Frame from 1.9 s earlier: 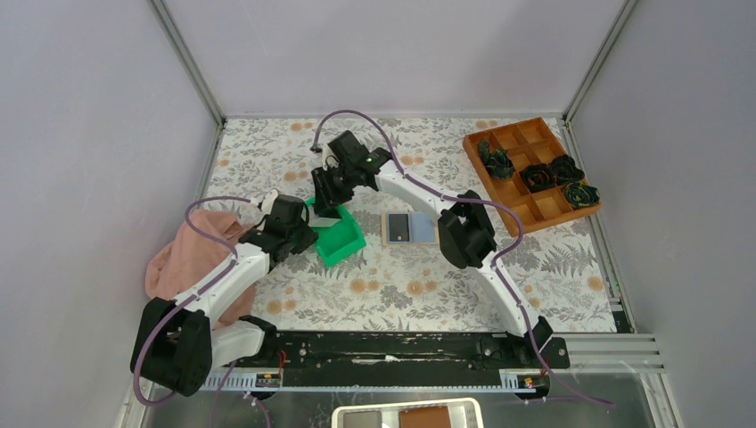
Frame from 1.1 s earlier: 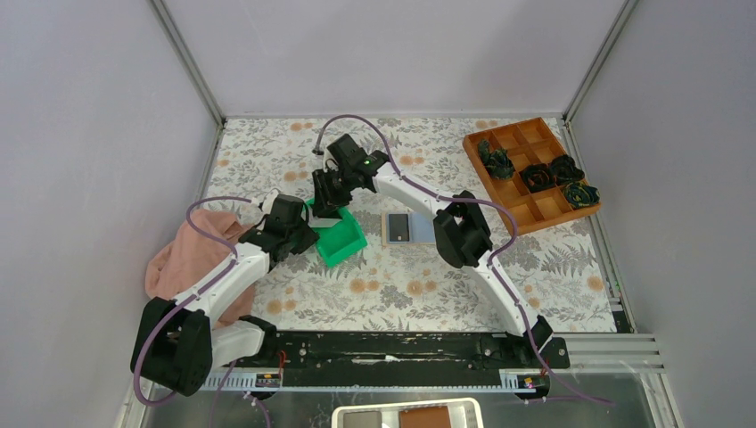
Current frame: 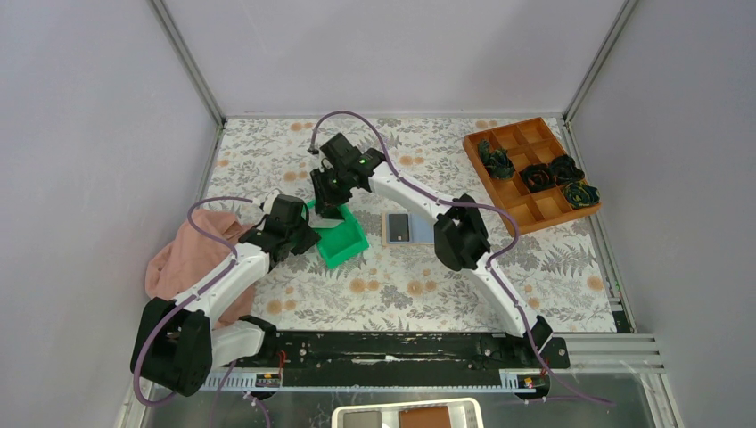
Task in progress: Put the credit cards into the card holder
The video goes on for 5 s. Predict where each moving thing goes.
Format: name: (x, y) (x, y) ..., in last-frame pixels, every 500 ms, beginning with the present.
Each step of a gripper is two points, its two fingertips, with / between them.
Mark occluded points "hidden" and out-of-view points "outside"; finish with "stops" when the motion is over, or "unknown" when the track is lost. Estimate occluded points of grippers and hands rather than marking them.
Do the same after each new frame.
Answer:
black credit card: (332, 213) (333, 214) (333, 214) (333, 213) (335, 212) (337, 211) (339, 210) (340, 210) (342, 210) stops
robot's left gripper: (318, 239)/(320, 237) (319, 239)/(321, 237) (320, 239)/(322, 238) (320, 239)/(322, 238) (321, 238)/(323, 237) (324, 236)/(326, 235) (324, 236)/(326, 234) (324, 235)/(326, 233) (322, 230)/(327, 226) (319, 223)/(327, 216) (315, 223)/(324, 216)
robot's right gripper: (317, 212)/(324, 210) (315, 212)/(328, 209) (319, 213)/(325, 212) (316, 212)/(321, 211) (320, 210)/(322, 209) (332, 204)/(332, 204) (341, 198)/(341, 198) (338, 200)/(338, 200) (342, 200)/(342, 200) (351, 198)/(351, 198) (349, 197)/(349, 197)

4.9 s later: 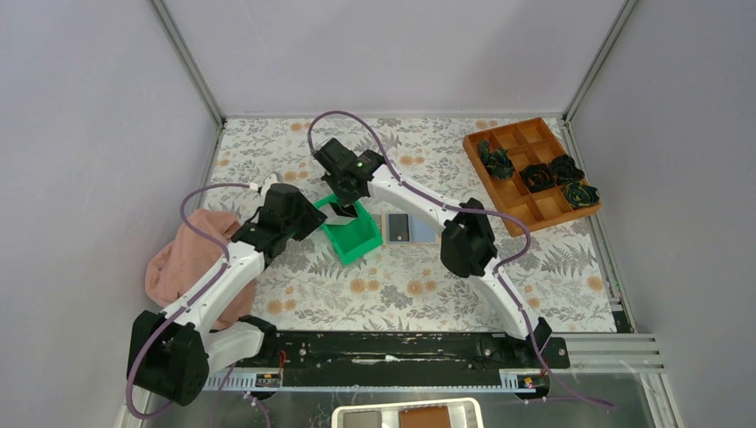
black credit card: (345, 208) (351, 200) (364, 211) (375, 223) (370, 230) (370, 231) (371, 229) (375, 220) (391, 224) (401, 227) (405, 225)
robot's left gripper: (316, 222)/(325, 215) (314, 222)/(325, 214) (327, 202)/(347, 194) (353, 212)/(367, 213) (363, 221)/(370, 224) (368, 227)/(372, 228) (372, 226)/(372, 226) (371, 215)/(371, 215) (398, 223)/(398, 223) (400, 226)/(400, 226) (404, 222)/(404, 222)
robot's right gripper: (349, 198)/(349, 198) (348, 188)/(348, 188) (375, 191)/(375, 191) (382, 214)/(382, 214) (381, 211)/(381, 211) (379, 216)/(379, 216) (380, 212)/(381, 212) (392, 199)/(400, 201) (422, 210)/(422, 210) (427, 221)/(427, 221) (429, 229)/(429, 229)

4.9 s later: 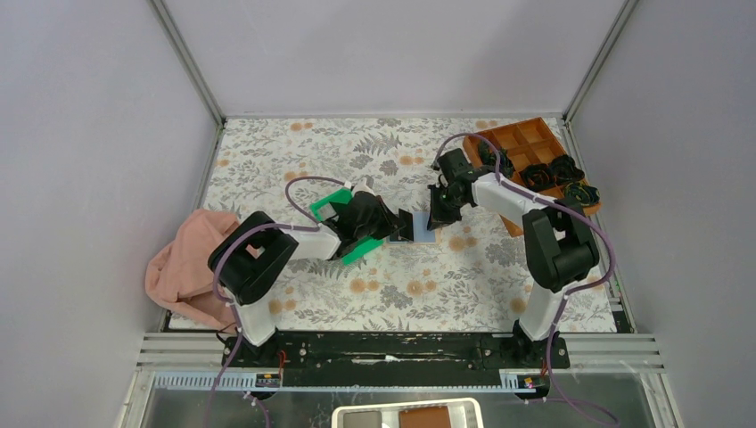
green plastic bin: (347, 226) (348, 225) (348, 225) (339, 225) (320, 220) (310, 213) stops
black credit card: (405, 225) (402, 225) (399, 226) (378, 226) (354, 227) (352, 222) (390, 224) stops
stack of grey and black cards: (331, 210) (333, 210) (335, 209) (330, 207) hidden hidden (315, 199) stops
robot's left gripper: (404, 222)/(404, 222) (405, 220)/(405, 220) (399, 220)/(399, 220) (373, 223)/(373, 223) (345, 227)/(345, 227) (351, 219)/(351, 219) (390, 222)/(390, 222) stops

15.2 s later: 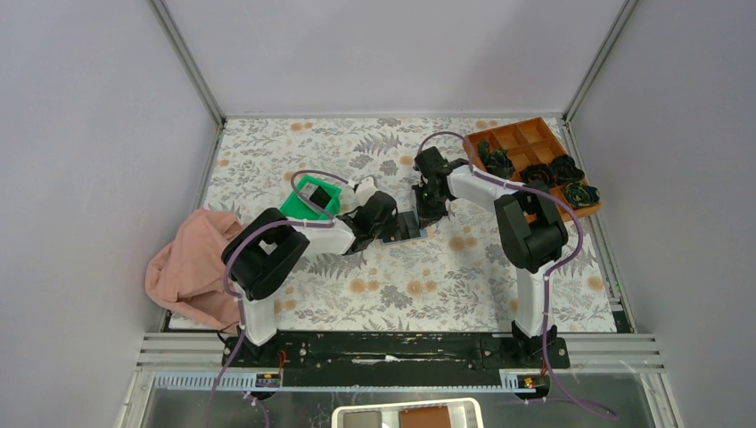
robot's left gripper: (394, 221)/(394, 221) (398, 221)/(398, 221) (399, 220)/(399, 220) (403, 224)/(403, 224) (403, 225)/(403, 225) (403, 225)/(403, 225) (404, 226)/(404, 226) (407, 228)/(407, 228) (401, 225)/(402, 225) (378, 225)/(388, 221) (350, 262)/(368, 252)
robot's right gripper: (422, 226)/(422, 226) (422, 226)/(422, 226) (423, 226)/(423, 226) (426, 218)/(428, 218) (430, 214)/(432, 214) (435, 212)/(437, 212) (433, 214)/(435, 214) (429, 216)/(431, 216) (427, 219)/(429, 219) (424, 227)/(432, 227) (416, 234)/(426, 235)

